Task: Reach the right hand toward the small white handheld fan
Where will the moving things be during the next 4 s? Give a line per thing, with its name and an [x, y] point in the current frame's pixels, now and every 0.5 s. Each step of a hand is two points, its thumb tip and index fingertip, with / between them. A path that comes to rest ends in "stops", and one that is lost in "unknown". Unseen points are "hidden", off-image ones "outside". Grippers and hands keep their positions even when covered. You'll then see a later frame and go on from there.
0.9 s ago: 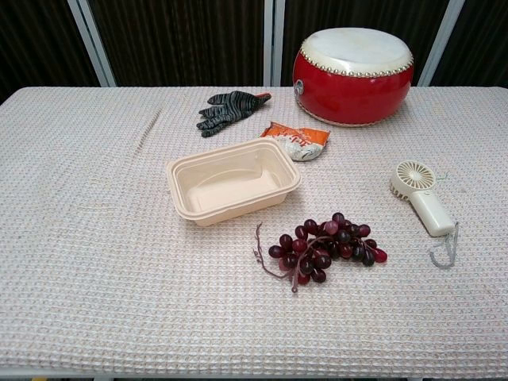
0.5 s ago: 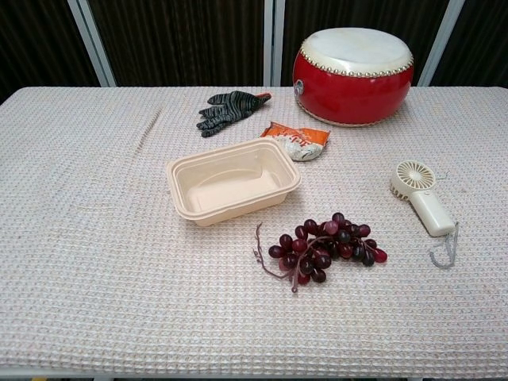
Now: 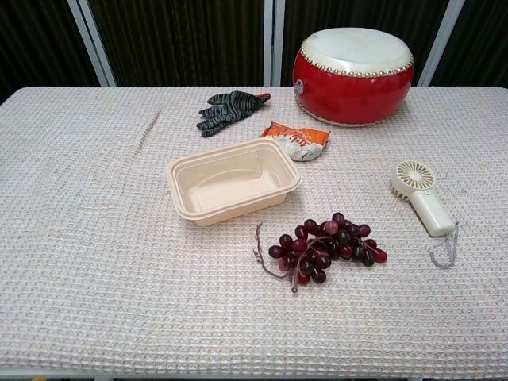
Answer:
right robot hand: outside outside outside [504, 212]/[465, 175] [485, 219]/[432, 182] [479, 224]/[429, 189] [479, 229]/[428, 190] [473, 236]/[423, 194] [490, 194]/[440, 151]

